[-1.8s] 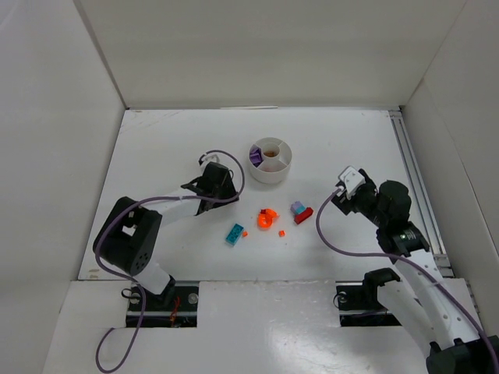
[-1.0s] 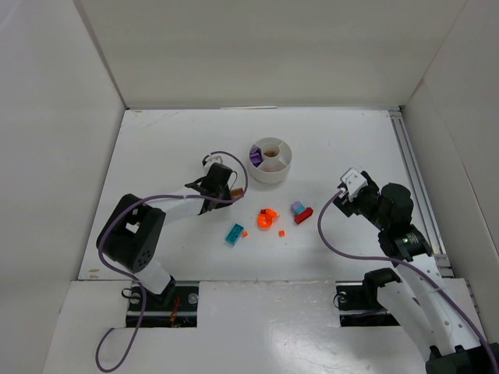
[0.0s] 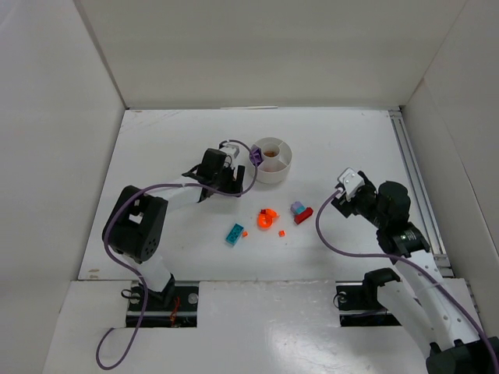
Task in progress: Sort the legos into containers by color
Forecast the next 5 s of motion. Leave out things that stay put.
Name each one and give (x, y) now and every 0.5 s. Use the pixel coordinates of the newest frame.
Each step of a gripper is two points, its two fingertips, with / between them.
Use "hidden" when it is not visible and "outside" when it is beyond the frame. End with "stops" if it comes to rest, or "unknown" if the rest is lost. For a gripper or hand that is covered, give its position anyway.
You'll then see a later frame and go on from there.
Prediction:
brown lego brick: hidden hidden (226, 183) (227, 184) (230, 188) hidden (272, 151) (272, 152) hidden hidden hidden
robot's left gripper: (224, 185)/(242, 189) (221, 180)/(242, 186) (214, 171)/(235, 176) (226, 179)/(237, 183) (227, 185)/(233, 187) (247, 149)/(254, 150) (269, 132)/(276, 133) (268, 132)/(275, 134) (266, 134)/(273, 135) (268, 141)/(277, 143) (259, 143)/(284, 148)
robot's right gripper: (333, 195)/(347, 179) (333, 195)/(347, 179) (333, 195)/(348, 179) (335, 193)/(350, 177) (337, 195)/(353, 178) (340, 193)/(358, 177) (349, 192)/(376, 174) stops

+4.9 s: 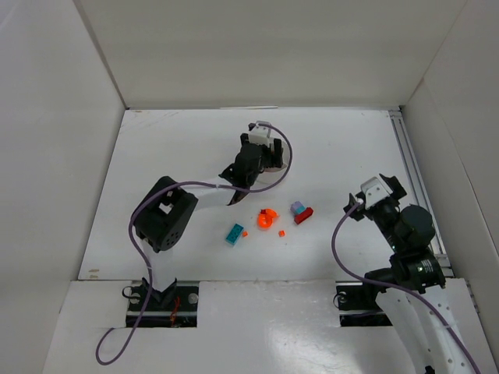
long teal lego brick: (235, 234) (235, 234) (235, 234) (235, 234) (235, 234) hidden hidden (242, 221) (260, 186) (279, 151) (282, 145)
robot's left gripper: (262, 144)/(281, 147) (248, 139)/(276, 143) (215, 198)/(241, 193) (210, 202)/(236, 196) (197, 217)/(223, 206) (182, 226)/(203, 208) (179, 227)/(199, 207) (179, 227)/(199, 207) (185, 216)/(207, 199) (190, 194)/(213, 179) (196, 192)/(219, 179)
robot's right gripper: (350, 192)/(378, 174) (326, 201)/(344, 179) (305, 215)/(318, 192) (297, 221)/(312, 200) (246, 236)/(238, 212) (239, 250)/(226, 231) (238, 246)/(226, 231) (232, 238)/(227, 230) (235, 207)/(231, 198) (277, 153)/(278, 144) (278, 149)/(280, 140)

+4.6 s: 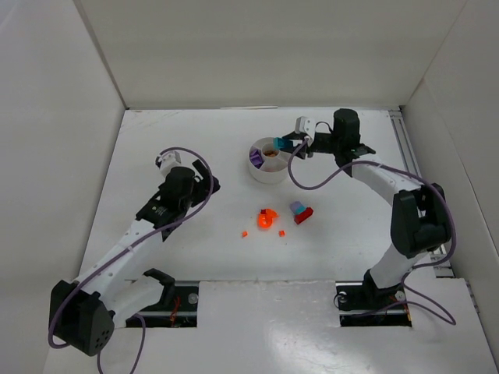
long teal lego brick: (283, 143) (282, 146) (280, 148) (283, 150) (285, 153) (284, 152) (284, 152) hidden hidden hidden hidden
robot's left gripper: (193, 193)/(216, 180) (196, 192)/(220, 180) (197, 194)/(221, 182) (197, 194)/(221, 182) (198, 195)/(222, 183) (199, 194)/(223, 182) (199, 191)/(223, 180) (198, 193)/(221, 182) stops
robot's right gripper: (280, 149)/(281, 139) (280, 148)/(282, 139) (280, 155)/(280, 147) (285, 154)/(286, 148) (285, 161)/(287, 151) (286, 162)/(288, 146) (269, 140)/(276, 119) (268, 158)/(275, 139) (269, 159)/(276, 139) (272, 167)/(280, 142) (276, 168)/(287, 142)

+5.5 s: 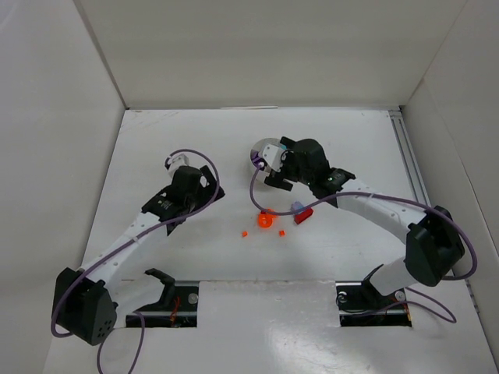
red lego brick: (303, 215) (303, 215) (303, 215) hidden hidden hidden hidden (288, 219) (290, 222) (290, 220) (296, 210)
small teal lego brick: (299, 210) (299, 210) (299, 210) (299, 210) hidden hidden hidden (284, 218) (285, 221) (282, 219) (269, 207)
small lavender lego brick: (296, 206) (296, 206) (296, 206) (296, 206) (296, 207) (297, 207) (290, 211) (279, 218) (280, 220) (276, 217) (264, 206)
robot's left gripper: (198, 203)/(222, 190) (198, 211)/(221, 197) (221, 228)/(246, 223) (228, 228)/(253, 224) (228, 225)/(254, 221) (228, 224)/(254, 219) (246, 212)/(270, 212) (275, 211)/(284, 216) (280, 218)/(286, 225) (277, 217)/(281, 221) (263, 206)/(268, 209)
robot's right gripper: (276, 174)/(287, 149) (274, 183)/(286, 158) (295, 206)/(309, 183) (299, 231)/(316, 213) (290, 220)/(308, 206) (293, 220)/(306, 208) (289, 218)/(296, 199) (280, 230)/(281, 208) (281, 233)/(282, 210) (281, 229)/(283, 206) (288, 219)/(292, 197)

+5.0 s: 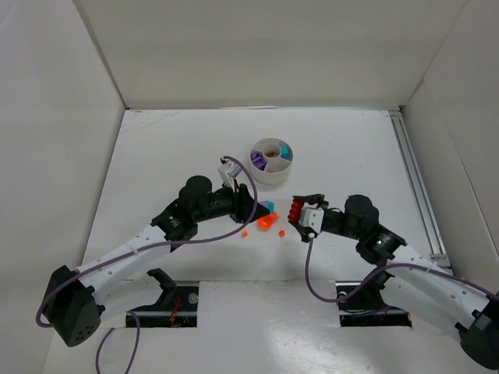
red lego brick: (296, 210) (301, 197) (291, 168) (284, 162) (283, 161) (283, 162) (280, 165) (275, 167) hidden (275, 168) (275, 168)
small teal lego brick: (270, 207) (256, 203) (250, 195) hidden hidden hidden hidden hidden hidden hidden hidden
small lavender lego brick: (264, 206) (253, 204) hidden hidden hidden hidden hidden hidden hidden hidden hidden
robot's left gripper: (263, 206)/(268, 209) (249, 200)/(256, 201) (242, 196)/(249, 196) (235, 205)/(242, 204) (234, 199)/(242, 198) (234, 194)/(241, 193) (224, 191)/(232, 190) (220, 190)/(227, 187) stops
robot's right gripper: (288, 219)/(292, 197) (299, 198)/(307, 178) (285, 166)/(292, 146) (280, 164)/(287, 144) (279, 163)/(286, 144) (280, 163)/(287, 144) (272, 172)/(275, 152) (273, 167)/(279, 148) (270, 171)/(282, 157) (268, 167)/(283, 156) (267, 168)/(282, 158)

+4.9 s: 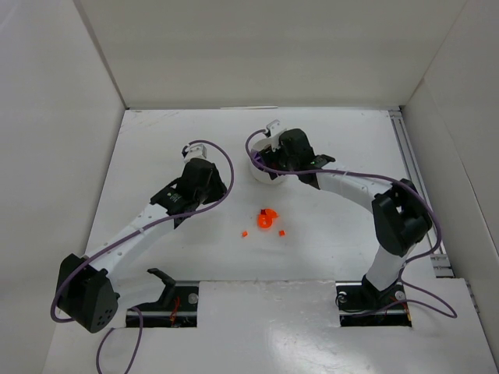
small teal lego brick: hidden hidden hidden (255, 193) (258, 197) (266, 188) (275, 176) (286, 153) (287, 152) (286, 155) (287, 157)
robot's left gripper: (217, 190)/(224, 188) (217, 190)/(225, 188) (228, 186)/(235, 185) (250, 195)/(255, 197) (252, 196)/(257, 199) (252, 196)/(256, 199) (244, 192)/(250, 193) (235, 183)/(241, 183) stops
robot's right gripper: (267, 168)/(282, 158) (266, 168)/(284, 156) (263, 177)/(272, 153) (260, 210)/(257, 183) (255, 212)/(252, 189) (252, 203)/(251, 191) (281, 178)/(284, 168) (287, 154)/(290, 146) (286, 156)/(290, 146) (285, 160)/(291, 145) (287, 152)/(294, 132)

